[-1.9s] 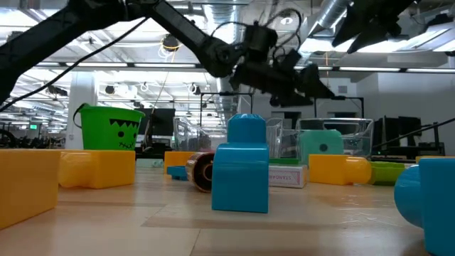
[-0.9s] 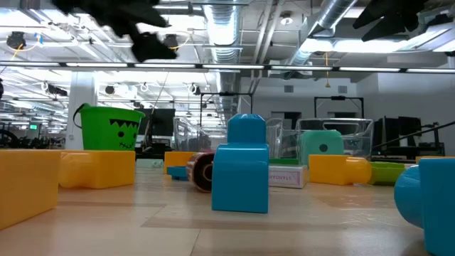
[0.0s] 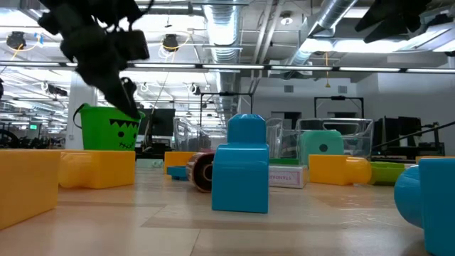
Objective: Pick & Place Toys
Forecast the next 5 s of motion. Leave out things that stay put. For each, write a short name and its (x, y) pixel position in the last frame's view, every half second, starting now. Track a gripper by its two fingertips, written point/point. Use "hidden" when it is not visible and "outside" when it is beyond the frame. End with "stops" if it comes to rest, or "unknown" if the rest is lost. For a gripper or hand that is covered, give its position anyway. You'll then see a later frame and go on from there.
small tan toy: hidden hidden hidden hidden hidden (165, 124) (187, 83) (203, 94) (205, 121) (203, 148) (203, 153)
robot's left gripper: (139, 121)/(129, 110) (131, 152)/(123, 152) (117, 167)/(109, 171) (123, 165)/(119, 169) (123, 165)/(120, 168) (157, 142)/(156, 142) (196, 71)/(202, 69) (207, 97)/(215, 96) (208, 98)/(215, 96) (208, 98)/(215, 96) (174, 94)/(174, 90)
robot's right gripper: (356, 31)/(364, 42) (356, 32)/(364, 42) (357, 32)/(365, 42) (357, 32)/(365, 42) (357, 33)/(365, 43) (358, 34)/(366, 43) (358, 34)/(366, 44) (359, 35)/(366, 44) (361, 41)/(369, 48) stops

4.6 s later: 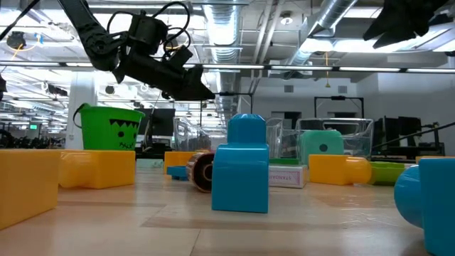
small pale green toy: (149, 164) (149, 164) (149, 164) (149, 164) (149, 164) (149, 164) (149, 164) (162, 142) (193, 88) (204, 79) (207, 87)
robot's left gripper: (207, 98)/(214, 97) (166, 85)/(165, 79) (155, 102)/(154, 99) (153, 119)/(153, 116) (163, 149)/(167, 152) (151, 164)/(160, 165) (150, 166)/(157, 166) (155, 163)/(160, 161) (199, 81)/(199, 71) (215, 102)/(222, 99) (213, 89)/(220, 85)
robot's right gripper: (364, 40)/(372, 48) (364, 40)/(372, 48) (364, 40)/(372, 48) (363, 40)/(372, 48) (364, 40)/(372, 48) (364, 40)/(372, 48) (364, 40)/(372, 48) (364, 40)/(372, 48) (365, 41)/(373, 49) (366, 43)/(374, 51) (365, 65)/(377, 72)

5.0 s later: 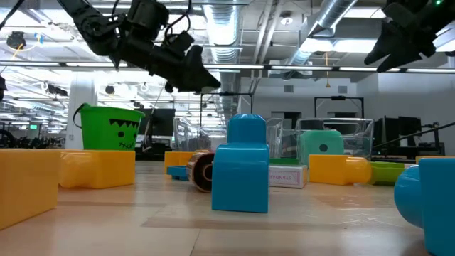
small pale green toy: (207, 87) (205, 93) (204, 101) (199, 110) hidden hidden hidden hidden hidden hidden hidden
robot's left gripper: (213, 89)/(220, 85) (209, 93)/(216, 89) (209, 103)/(217, 100) (201, 114)/(209, 112) (199, 114)/(208, 112) (181, 94)/(184, 86) (90, 135)/(99, 125) (96, 158)/(105, 149) (140, 140)/(144, 132) (108, 159)/(131, 128) (119, 157)/(129, 142)

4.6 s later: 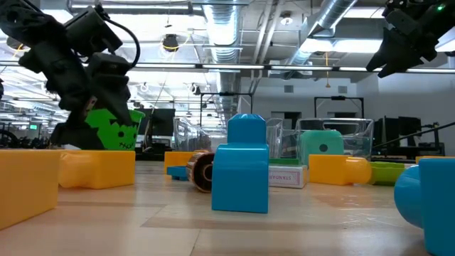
robot's left gripper: (101, 160)/(124, 129) (126, 155)/(134, 142) (147, 143)/(156, 127) (109, 154)/(128, 129) (107, 158)/(127, 137) (110, 158)/(132, 137) (119, 154)/(141, 128) (115, 160)/(138, 136) (110, 162)/(134, 138) (107, 164)/(131, 140) (103, 165)/(128, 142)

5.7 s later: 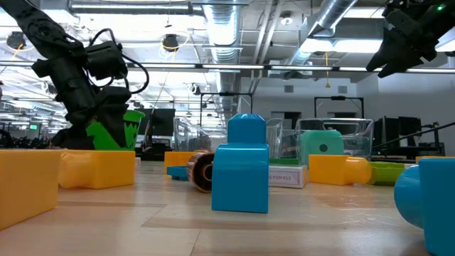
red and white playing card box: (113, 164) (115, 164) (116, 164) (118, 164) (119, 164) (119, 164) (119, 164) (119, 164) (133, 145) (164, 119) (198, 93)
robot's left gripper: (92, 169)/(116, 152) (97, 168)/(121, 151) (103, 158)/(127, 139) (105, 154)/(124, 149) (112, 155)/(132, 152) (113, 153)/(133, 150) (109, 161)/(128, 158) (102, 173)/(114, 177) (121, 154)/(132, 152) (183, 119)/(190, 100) (222, 96)/(214, 59)
robot's right gripper: (367, 71)/(379, 76) (367, 71)/(379, 76) (368, 71)/(379, 77) (367, 71)/(378, 76) (369, 72)/(379, 78) (369, 72)/(379, 77) (369, 72)/(379, 77) (369, 72)/(379, 78) (369, 72)/(379, 78) (365, 68)/(375, 75) (326, 49)/(323, 56)

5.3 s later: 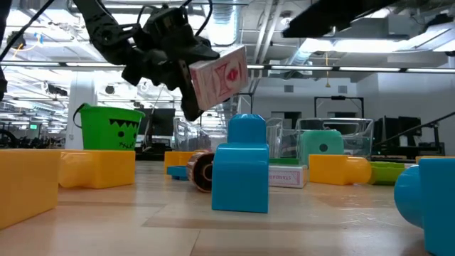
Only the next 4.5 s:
red and white playing card box: (219, 77) (215, 55) (207, 41) (210, 42) (238, 45) (300, 47) (373, 40) hidden hidden hidden
robot's left gripper: (227, 95)/(217, 57) (227, 77)/(211, 36) (220, 62)/(196, 18) (220, 62)/(196, 17) (205, 58)/(180, 9) (212, 22)/outside (209, 9)/outside (210, 9)/outside (211, 4)/outside (212, 6)/outside
robot's right gripper: (285, 28)/(278, 36) (240, 21)/(229, 32) (233, 21)/(212, 35) (223, 23)/(219, 25) (248, 23)/(244, 28) (296, 35)/(293, 42) (372, 31)/(372, 39) outside outside outside

